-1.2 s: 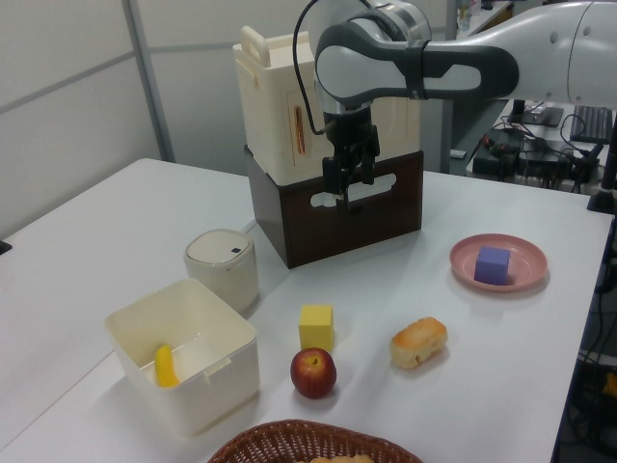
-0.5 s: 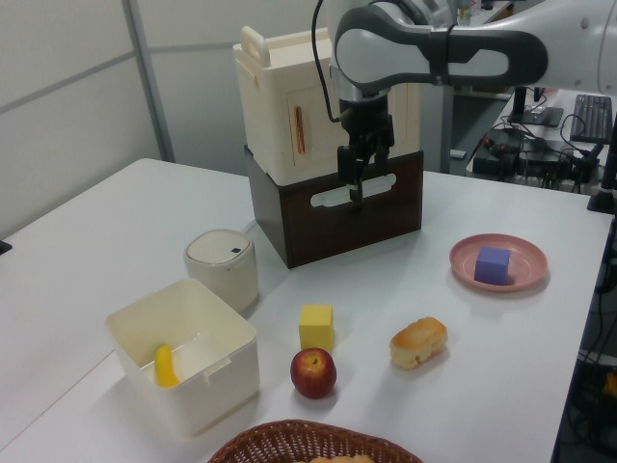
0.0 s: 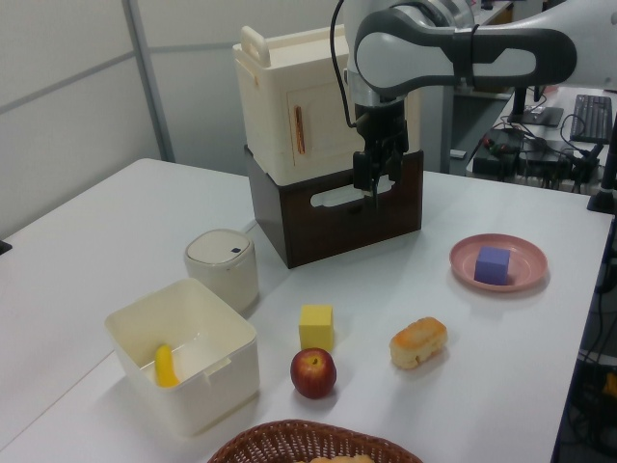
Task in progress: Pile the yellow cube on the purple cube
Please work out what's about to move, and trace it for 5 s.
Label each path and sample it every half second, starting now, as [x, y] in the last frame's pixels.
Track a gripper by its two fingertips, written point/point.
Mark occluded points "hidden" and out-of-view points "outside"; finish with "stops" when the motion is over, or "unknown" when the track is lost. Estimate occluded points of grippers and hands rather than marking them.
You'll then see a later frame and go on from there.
yellow cube: [316, 327] [316, 327] [316, 327] [316, 327] [316, 327] [316, 328] [321, 302] [374, 246] [429, 222] [480, 211] [491, 223]
gripper: [395, 181]/[372, 205] [396, 183]/[376, 207] [377, 225]/[359, 250] [338, 269]/[323, 298] [322, 296]/[308, 326] [320, 307]/[308, 335] [313, 292]/[305, 309] [374, 228]/[367, 243] [445, 190]/[440, 203] [483, 193]/[482, 204] [485, 212]/[486, 221]

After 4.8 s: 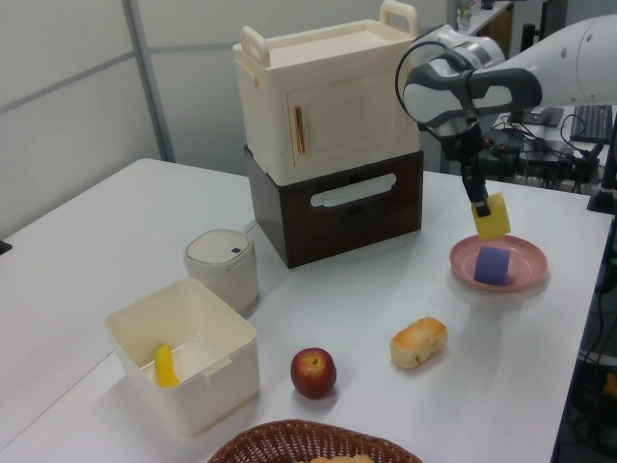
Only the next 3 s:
yellow cube: [491, 216] [492, 230] [494, 234] [498, 240] stops
gripper: [486, 204]/[486, 214] [485, 219]/[486, 229] [487, 223]/[488, 233] [486, 213]/[488, 229] [468, 188]/[467, 209] [407, 192]/[390, 218] [368, 204]/[344, 231]

